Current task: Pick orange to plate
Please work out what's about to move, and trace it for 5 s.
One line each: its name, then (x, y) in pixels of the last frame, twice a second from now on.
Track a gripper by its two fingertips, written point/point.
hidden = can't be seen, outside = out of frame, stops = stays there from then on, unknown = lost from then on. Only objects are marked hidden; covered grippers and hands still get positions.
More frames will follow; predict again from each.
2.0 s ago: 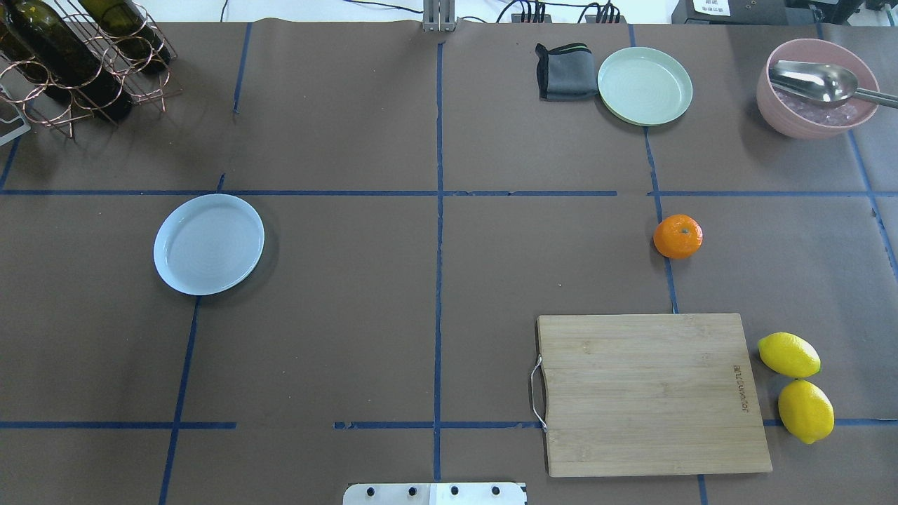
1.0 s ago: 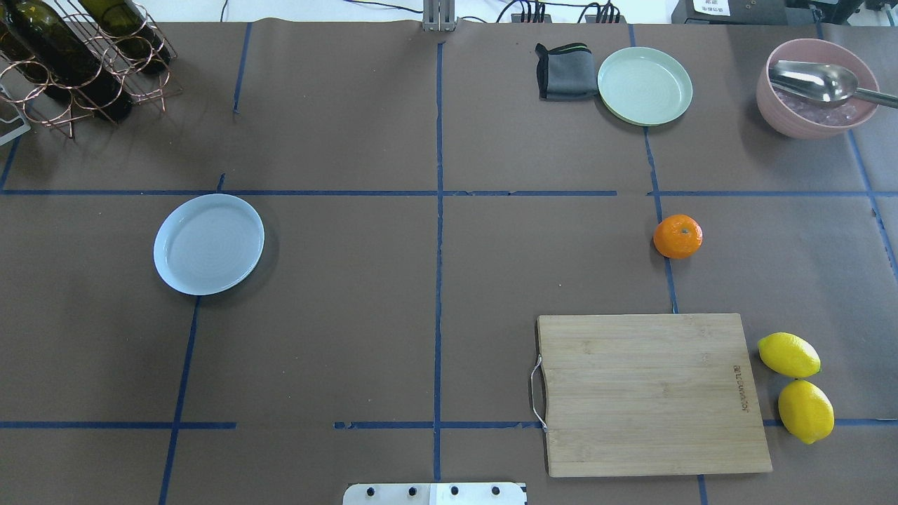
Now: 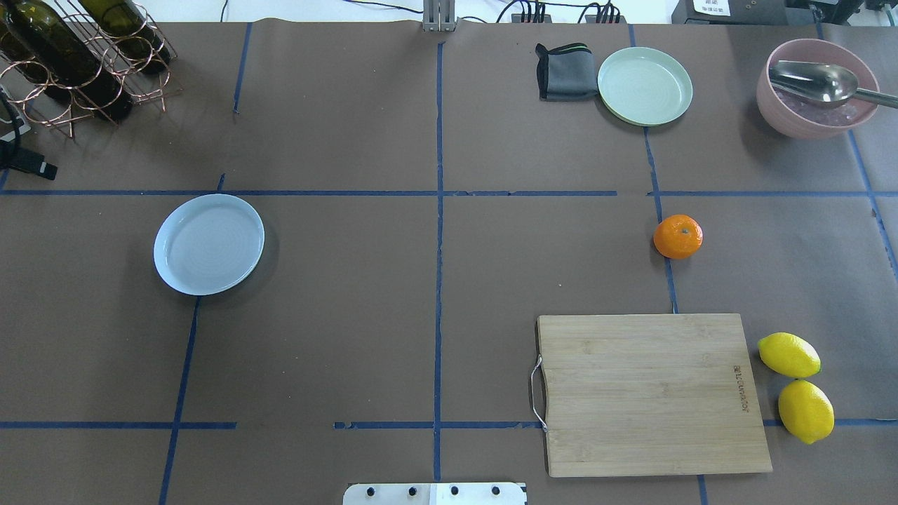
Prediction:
light blue plate: (209, 244) (209, 244) (209, 244) (209, 244) (209, 244) (209, 244) (215, 247) (213, 229) (240, 198) (312, 171) (385, 204)
robot's left gripper: outside/(47, 168) (76, 192)/(125, 193) (118, 221)/(166, 219) (135, 234)/(177, 233) (146, 239)/(177, 238) (155, 243)/(180, 242) (167, 242)/(170, 242) (161, 227)/(162, 227) (198, 171)/(200, 170) (287, 189)/(289, 188) (371, 232)/(372, 231)
robot's right gripper: outside outside (886, 155)/outside (881, 154)/outside (879, 154)/outside (872, 153)/outside (864, 153)/outside (837, 146)/(889, 147) (769, 147)/(822, 148) (700, 172)/(752, 176) (663, 200)/(714, 203)

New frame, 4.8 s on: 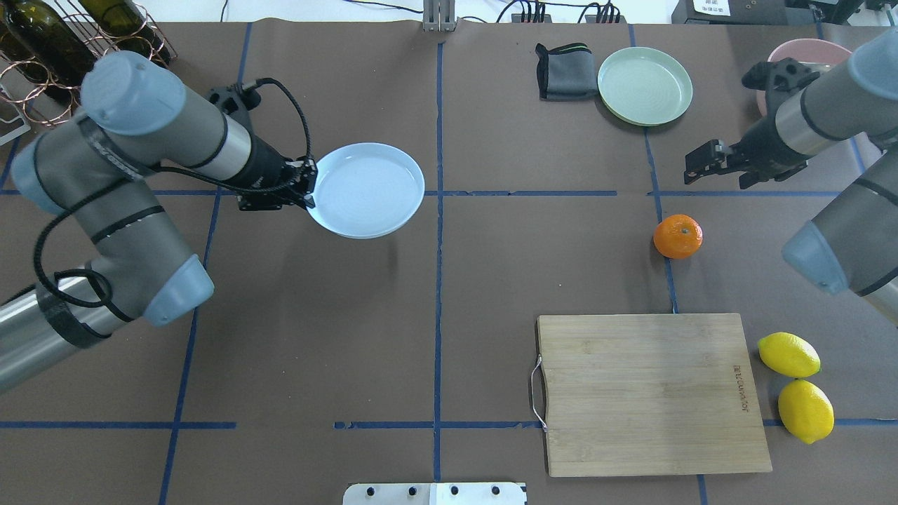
light blue plate: (365, 189) (412, 223) (448, 249) stops
orange: (678, 236) (678, 236) (678, 236) (679, 237) (680, 237) (683, 236) (682, 236) (680, 237) (680, 237) (674, 229) (629, 219)
robot's left gripper: (339, 216)/(340, 215) (392, 253)/(393, 252) (398, 267)/(400, 266) (379, 265)/(417, 245) (371, 262)/(416, 238) (366, 262)/(411, 239) (364, 263)/(409, 239) (363, 264)/(408, 240) (362, 264)/(407, 240) (356, 258)/(402, 236) (294, 220)/(345, 215)
robot's right gripper: (674, 189)/(725, 193) (657, 208)/(708, 209) (657, 215)/(707, 216) (653, 230)/(702, 230) (654, 233)/(704, 233) (655, 233)/(704, 233) (661, 229)/(710, 229) (662, 229)/(711, 229) (656, 233)/(705, 233) (656, 228)/(694, 228) (623, 205)/(662, 205)

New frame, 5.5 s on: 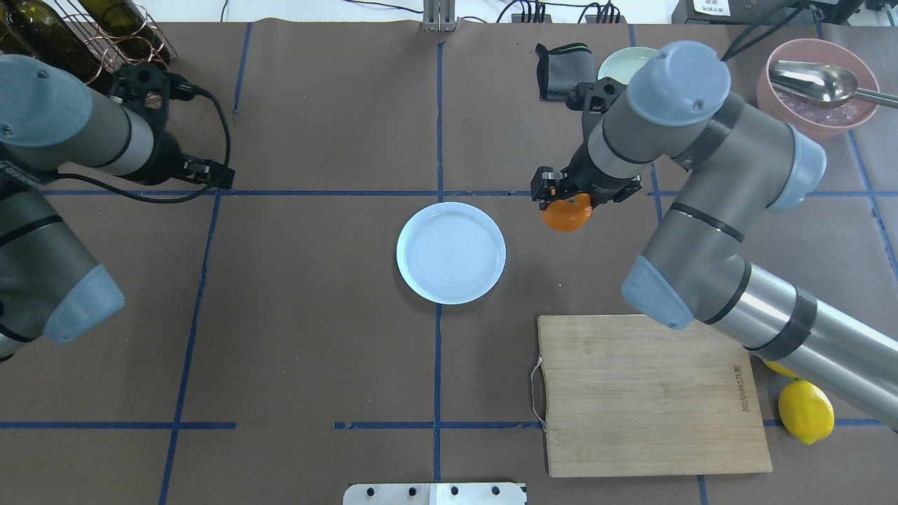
orange: (567, 209) (510, 229) (486, 234) (461, 239) (456, 245) (456, 250) stops
robot's left gripper: (175, 168)/(230, 181) (64, 161)/(119, 188) outside/(8, 160) outside outside outside outside outside outside stops
robot's right gripper: (543, 204)/(584, 205) (477, 229)/(518, 227) (442, 245)/(482, 242) (430, 242)/(480, 238) (447, 206)/(501, 203) (572, 178)/(629, 168) (697, 157)/(753, 143) (840, 160)/(895, 145) outside outside outside

